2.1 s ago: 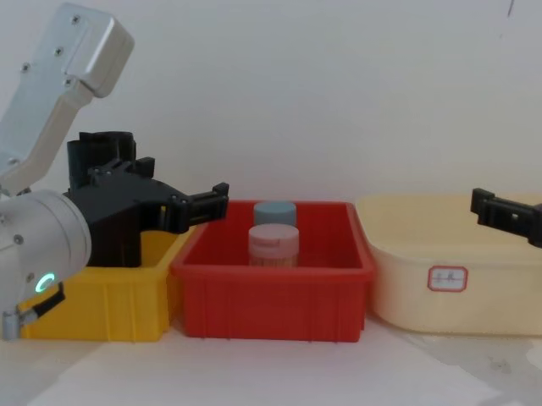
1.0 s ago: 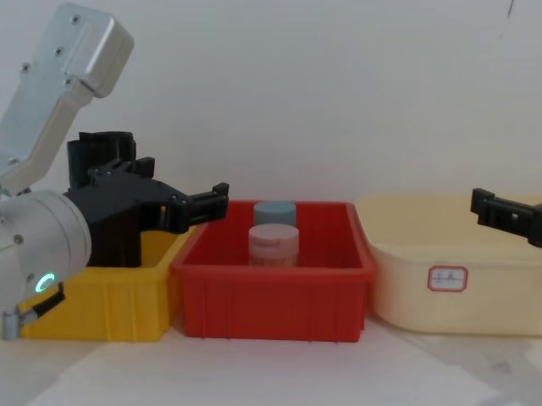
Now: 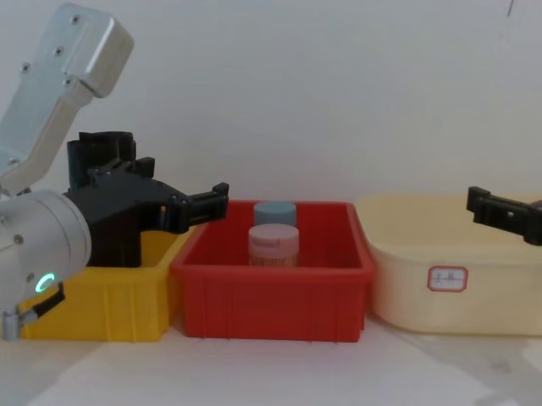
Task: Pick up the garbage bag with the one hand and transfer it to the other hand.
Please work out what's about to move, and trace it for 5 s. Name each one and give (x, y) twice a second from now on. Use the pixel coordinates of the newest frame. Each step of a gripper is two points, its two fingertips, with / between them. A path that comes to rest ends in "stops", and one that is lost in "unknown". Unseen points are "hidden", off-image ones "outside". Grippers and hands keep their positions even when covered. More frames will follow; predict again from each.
right gripper: (473, 204)/(540, 183) (407, 180)/(483, 158) (332, 168)/(397, 143) (287, 178)/(344, 157) (274, 197)/(328, 177) (269, 218)/(322, 196) (264, 229)/(316, 206) (257, 241)/(308, 218) (247, 249)/(297, 228) (242, 249)/(285, 232) (241, 247)/(275, 234)

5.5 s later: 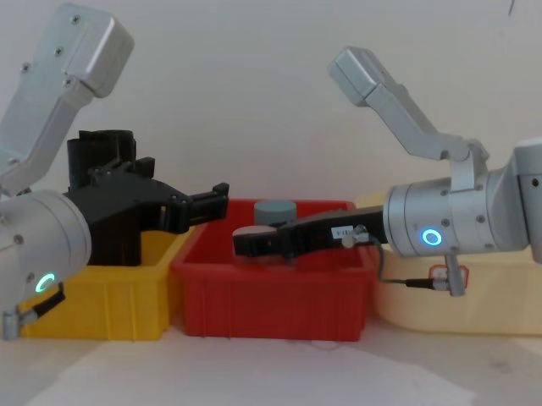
toothpick jar with pink lid: (258, 270) (258, 270) (258, 270) (271, 256) (287, 238) (326, 170) (379, 68) (438, 73) (459, 125) (457, 171) (455, 218)
left gripper: (222, 201)/(147, 170) (222, 201)/(147, 170) (222, 201)/(147, 170) (222, 201)/(147, 170) (222, 201)/(147, 170) (222, 201)/(147, 170) (222, 201)/(147, 170) (222, 201)/(147, 170) (222, 201)/(147, 170) (207, 201)/(131, 171) (192, 201)/(114, 171)
right gripper: (240, 245)/(265, 236) (240, 245)/(265, 236) (240, 245)/(265, 236) (253, 229)/(280, 219) (269, 209)/(299, 199) (309, 140)/(342, 130) (365, 38)/(401, 30) (423, 44)/(461, 35) (444, 97)/(480, 90) (444, 107)/(490, 99) (444, 117)/(499, 108)

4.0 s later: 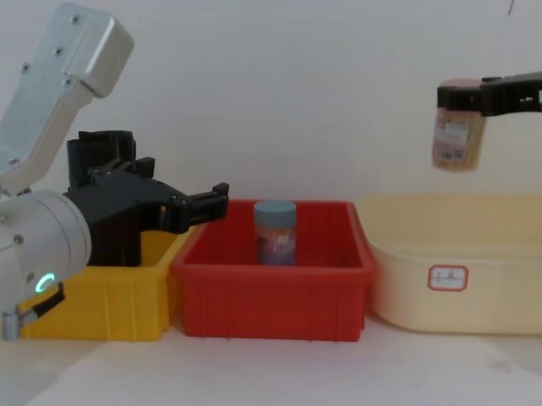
toothpick jar with pink lid: (459, 125) (457, 171) (455, 218) (453, 245) stops
left gripper: (222, 201)/(147, 170) (207, 201)/(131, 171) (192, 201)/(114, 171) (160, 219)/(79, 191) (122, 247)/(39, 223) (113, 238)/(37, 219) (110, 208)/(41, 197) (111, 208)/(49, 200) (117, 219)/(60, 211) (126, 226)/(73, 216) (136, 226)/(83, 217)
right gripper: (444, 97)/(480, 90) (444, 107)/(490, 99) (444, 117)/(499, 108) (444, 124)/(505, 114) stops

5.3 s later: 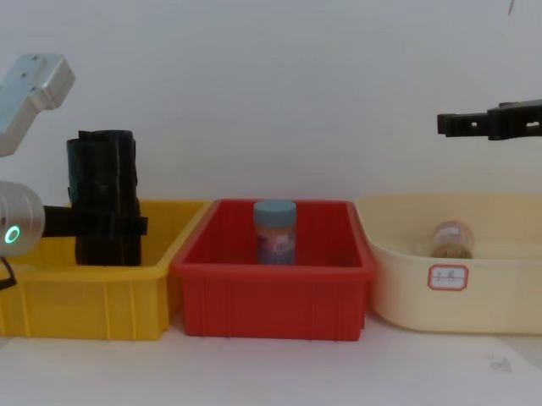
black garbage bag roll: (101, 222) (101, 222) (102, 221) (103, 220) (113, 195) (149, 129) (202, 102) (259, 104) (299, 108) (313, 116) (318, 113)
left gripper: (142, 226)/(89, 217) (144, 227)/(93, 217) (132, 228)/(104, 220) (132, 226)/(106, 219) (140, 202)/(116, 197) (180, 144)/(154, 142) (233, 119)/(208, 119) (288, 118)/(265, 119) (326, 121)/(305, 122) (340, 129)/(318, 129) (346, 129)/(325, 129)
right gripper: (444, 124)/(505, 114) (444, 124)/(505, 114) (444, 124)/(505, 114) (444, 124)/(505, 114) (444, 124)/(505, 114) (444, 124)/(505, 114) (444, 124)/(505, 114) (444, 124)/(505, 114) (440, 117)/(500, 107) (430, 99)/(489, 90) (404, 66)/(460, 58)

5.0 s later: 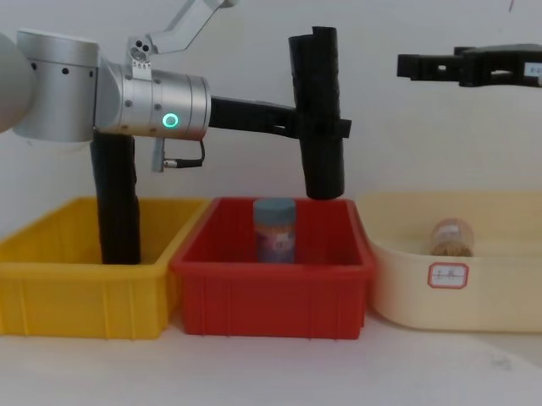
right gripper: (404, 66)/(460, 58) (375, 64)/(429, 54) (354, 64)/(406, 56) (334, 64)/(384, 58) (320, 65)/(368, 58) (308, 67)/(354, 60) (297, 75)/(340, 68) (290, 81)/(332, 73) (287, 83)/(327, 75) (288, 81)/(324, 75) (292, 79)/(315, 76)

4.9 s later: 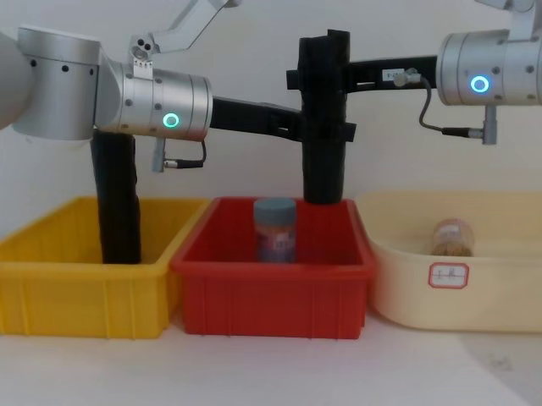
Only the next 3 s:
black garbage bag roll: (324, 118) (325, 118) (325, 118) (343, 112) (395, 136) (463, 183) (503, 211)
left gripper: (351, 132)/(330, 132) (353, 133)/(329, 131) (358, 134)/(324, 126) stops
right gripper: (292, 79)/(315, 76) (293, 79)/(316, 76) (294, 79)/(316, 76) (312, 75)/(335, 72) (362, 77)/(388, 73) (424, 84)/(457, 80) (462, 89)/(498, 84)

